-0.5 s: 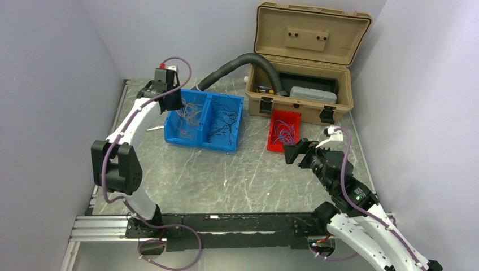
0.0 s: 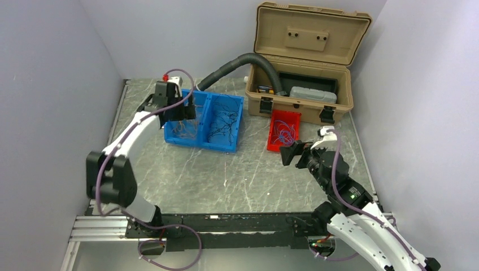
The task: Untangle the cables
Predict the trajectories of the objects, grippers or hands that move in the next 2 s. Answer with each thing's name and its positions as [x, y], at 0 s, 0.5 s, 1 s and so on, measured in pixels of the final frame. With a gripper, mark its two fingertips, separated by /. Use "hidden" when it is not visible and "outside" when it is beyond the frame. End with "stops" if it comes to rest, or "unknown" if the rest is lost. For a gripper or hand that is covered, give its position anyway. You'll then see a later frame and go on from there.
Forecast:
robot's left gripper: [174, 116]/[195, 115] [166, 136]/[188, 139] [154, 144]/[176, 145] [146, 131]/[168, 130] [146, 132]/[168, 132]
robot's right gripper: [280, 146]/[301, 145] [279, 147]/[301, 143] [303, 139]/[324, 143] [305, 136]/[325, 139] [305, 132]/[326, 136]

